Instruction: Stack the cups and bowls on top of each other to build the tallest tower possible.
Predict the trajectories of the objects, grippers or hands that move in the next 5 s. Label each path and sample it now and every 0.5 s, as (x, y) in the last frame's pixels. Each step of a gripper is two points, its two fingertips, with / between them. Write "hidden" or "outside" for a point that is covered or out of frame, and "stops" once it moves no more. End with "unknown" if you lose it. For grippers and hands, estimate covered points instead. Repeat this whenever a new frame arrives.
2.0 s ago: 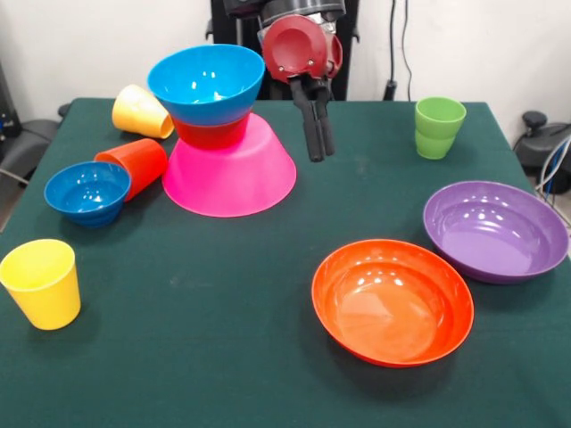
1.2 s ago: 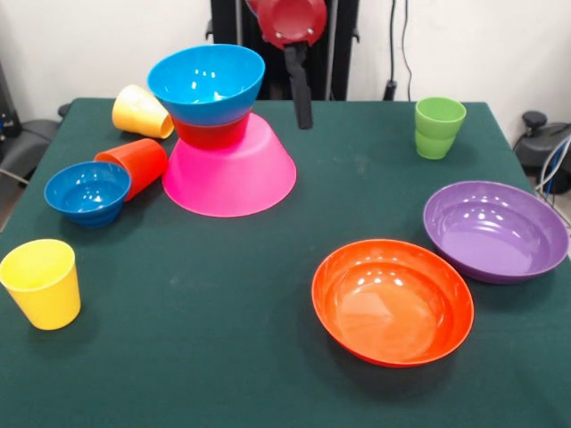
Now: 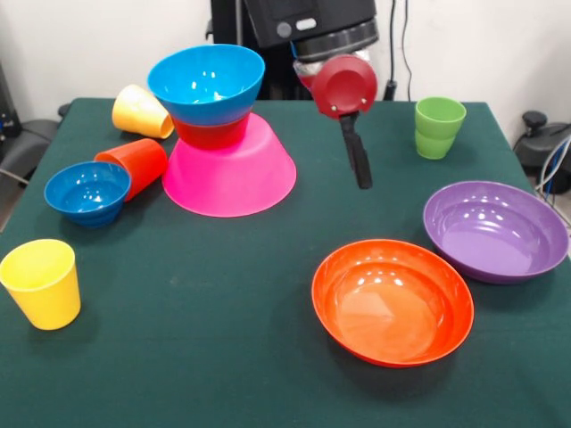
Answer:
robot gripper: (365, 186)/(357, 169) (379, 221)/(376, 201) (373, 248)/(377, 232) (365, 259)/(370, 241) (363, 277)/(366, 257) (361, 287)/(364, 265) (368, 282)/(370, 261) (382, 271)/(382, 252) (392, 256)/(386, 239) (385, 246)/(379, 229) (364, 251)/(357, 233)

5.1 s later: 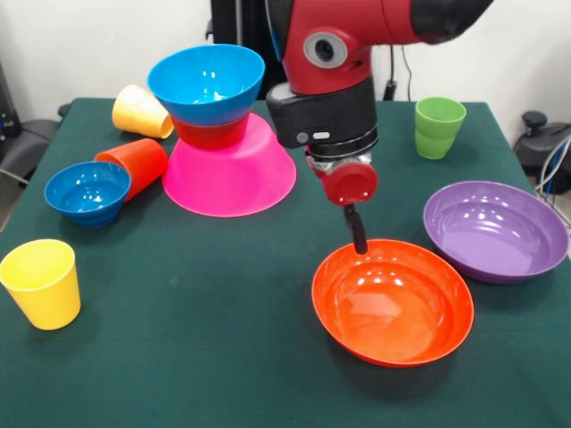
wide orange bowl: (393, 303) (393, 303) (391, 303) (391, 303) (391, 303) (391, 303) (391, 303) (392, 302) (392, 302) (389, 293) (386, 285)
robot gripper: (361, 251)/(355, 234) (344, 257)/(338, 239) (345, 257)/(339, 239) (351, 256)/(345, 238) (357, 256)/(350, 238) (361, 248)/(358, 241) (368, 245)/(366, 241) (368, 245)/(366, 241) (361, 252)/(356, 236) (350, 254)/(344, 236) (343, 254)/(337, 236)

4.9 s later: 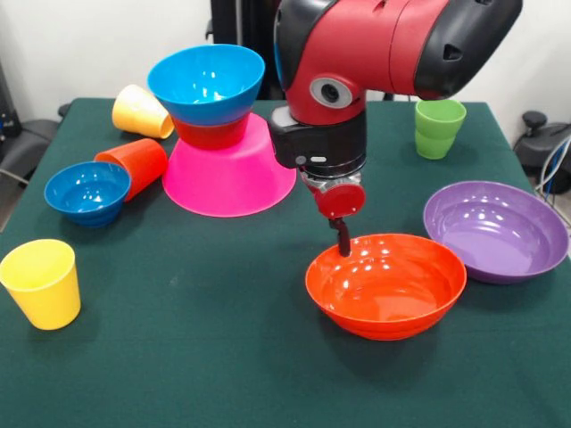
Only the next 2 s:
wide orange bowl: (385, 285) (388, 283) (374, 293) (378, 291) (377, 272)
robot gripper: (344, 254)/(338, 236) (340, 255)/(335, 237) (345, 244)/(344, 240) (358, 236)/(356, 232) (360, 219)/(359, 215)

